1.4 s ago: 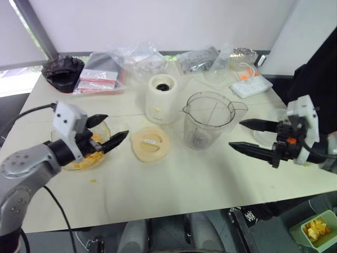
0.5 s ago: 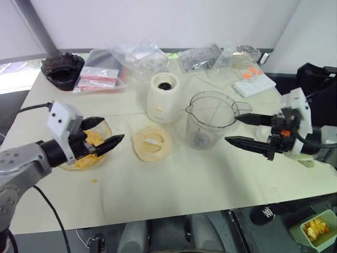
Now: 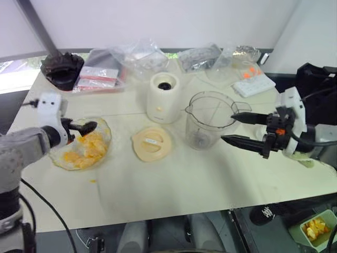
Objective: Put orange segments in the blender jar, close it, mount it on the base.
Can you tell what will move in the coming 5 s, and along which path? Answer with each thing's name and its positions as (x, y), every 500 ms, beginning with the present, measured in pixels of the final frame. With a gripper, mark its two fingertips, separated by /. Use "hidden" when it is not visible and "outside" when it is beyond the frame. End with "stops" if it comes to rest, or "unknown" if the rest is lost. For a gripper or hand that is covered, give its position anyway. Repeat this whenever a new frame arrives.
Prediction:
orange segments: (93, 147) (93, 147) (93, 147) (93, 147) (93, 147) (93, 147) (87, 120) (121, 40) (175, 55) (199, 119) (200, 132)
left gripper: (79, 124)/(97, 124) (74, 129)/(100, 132) (70, 133)/(103, 139) (66, 137)/(106, 145) (77, 140)/(102, 147) (88, 144)/(97, 148) (83, 116)/(91, 119) (117, 25)/(124, 28) (182, 28)/(188, 36) (217, 74)/(223, 92) (199, 67)/(208, 85)
right gripper: (221, 137)/(231, 116) (220, 137)/(230, 116) (219, 136)/(230, 116) (218, 137)/(229, 116) (219, 136)/(230, 116) (219, 136)/(232, 116) (218, 135)/(231, 116) (218, 136)/(232, 117) (230, 141)/(250, 124) (245, 148)/(272, 134) (268, 151)/(300, 143)

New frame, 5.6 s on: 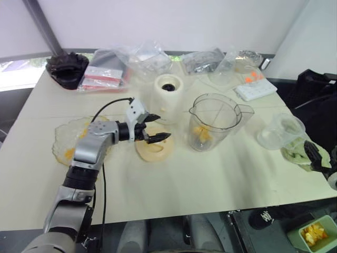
translucent measuring cup: (279, 129) (279, 129) (279, 129) (279, 129) (279, 129) (279, 129) (279, 129) (281, 124) (284, 115) (289, 75) (283, 67)
left gripper: (161, 117)/(172, 134) (166, 118)/(177, 135) (167, 119)/(178, 137) (169, 120)/(180, 138) (169, 119)/(180, 138) (168, 118)/(180, 136) (167, 117)/(178, 136) (167, 116)/(179, 135) (168, 115)/(180, 134) (171, 114)/(182, 133) (171, 113)/(182, 132)
right gripper: (305, 141)/(336, 144) (301, 145)/(332, 142) (292, 137)/(312, 135) (292, 133)/(309, 133) (294, 131)/(309, 129) (300, 130)/(305, 128) (300, 128)/(305, 127) (303, 122)/(307, 121) (308, 111)/(313, 110) (320, 65)/(325, 64) (320, 47)/(326, 48)

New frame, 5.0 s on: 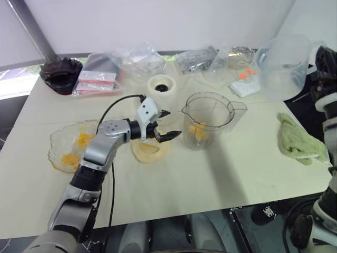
translucent measuring cup: (283, 67) (271, 75) (259, 93) (252, 98) (256, 99) (273, 100) (282, 104) (276, 112) (270, 118) (269, 122) (269, 124)
right gripper: (320, 47)/(326, 48) (308, 51)/(315, 51) (285, 70)/(292, 69) (269, 74)/(275, 73) (276, 74)/(283, 73) (305, 86)/(311, 85) (312, 99)/(318, 98) (301, 108)/(306, 107) (291, 116)/(296, 115) (288, 126)/(294, 125) (286, 129)/(301, 130)

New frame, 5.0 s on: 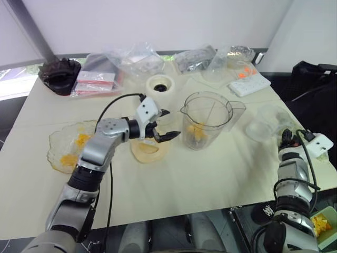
orange segments: (200, 132) (200, 132) (200, 132) (200, 132) (200, 132) (200, 132) (200, 132) (200, 132) (200, 132) (194, 133) (173, 137)
pale yellow blender lid: (152, 144) (152, 144) (152, 144) (152, 144) (152, 144) (152, 146) (151, 146) (159, 132) (156, 126) (151, 100) (172, 73)
clear blender jar: (210, 121) (210, 121) (210, 121) (210, 121) (210, 121) (210, 121) (210, 121) (210, 121) (210, 121) (204, 122) (180, 127)
left gripper: (171, 112)/(181, 132) (172, 113)/(182, 133) (158, 108)/(166, 128) (155, 124)/(154, 135) (157, 136)/(155, 146) (158, 142)/(157, 153) (156, 141)/(156, 148) (163, 125)/(165, 132) (159, 118)/(162, 126) (152, 90)/(157, 98) (173, 60)/(178, 72)
right gripper: (286, 129)/(301, 130) (284, 134)/(306, 140) (272, 139)/(301, 138) (246, 146)/(271, 128) (241, 148)/(267, 130) (239, 150)/(265, 133) (240, 138)/(266, 129) (233, 126)/(256, 122) (227, 117)/(247, 114) (225, 116)/(233, 115) (204, 118)/(210, 117)

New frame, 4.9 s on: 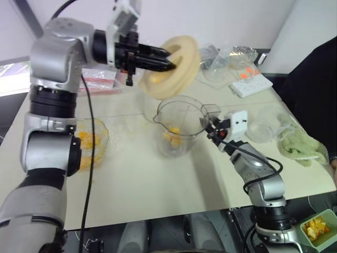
orange segments: (173, 137) (173, 140) (172, 143) (172, 143) (172, 143) (174, 142) (176, 141) (173, 142) (182, 112) (197, 62) (169, 58)
pale yellow blender lid: (171, 67) (176, 95) (178, 113) (172, 122) (172, 122) (174, 119) (174, 113) (172, 117) (182, 79) (201, 13) (166, 5)
clear blender jar: (181, 126) (178, 130) (175, 132) (174, 132) (173, 133) (176, 133) (176, 131) (174, 131) (184, 99) (201, 45) (169, 41)
left gripper: (171, 54)/(176, 66) (179, 84)/(182, 95) (184, 105)/(185, 114) (177, 113)/(178, 123) (177, 114)/(179, 122) (179, 111)/(182, 118) (174, 94)/(181, 112) (169, 56)/(174, 62) (150, 78)/(160, 83) (137, 112)/(153, 121) (133, 120)/(152, 130)
right gripper: (204, 118)/(211, 116) (201, 121)/(207, 119) (198, 124)/(205, 121) (195, 124)/(202, 121) (195, 125)/(202, 122) (197, 123)/(204, 121) (198, 119)/(206, 116) (196, 120)/(204, 117) (210, 85)/(218, 82) (235, 27)/(243, 23) (201, 19)/(208, 15)

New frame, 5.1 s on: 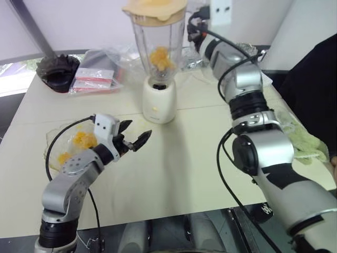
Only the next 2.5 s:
orange segments: (161, 59) (157, 63) (158, 66) (158, 70) stops
pale yellow blender lid: (156, 6) (152, 15) (152, 20) (153, 28) (155, 31) (155, 31)
clear blender jar: (160, 42) (157, 47) (157, 50) (158, 55) stops
left gripper: (133, 121)/(152, 130) (130, 120)/(150, 129) (130, 118)/(150, 127) (131, 117)/(150, 126) stops
right gripper: (191, 20)/(198, 16) (185, 25)/(192, 21) (184, 29)/(191, 26) (184, 39)/(192, 35) (184, 54)/(196, 46) (181, 70)/(197, 59)

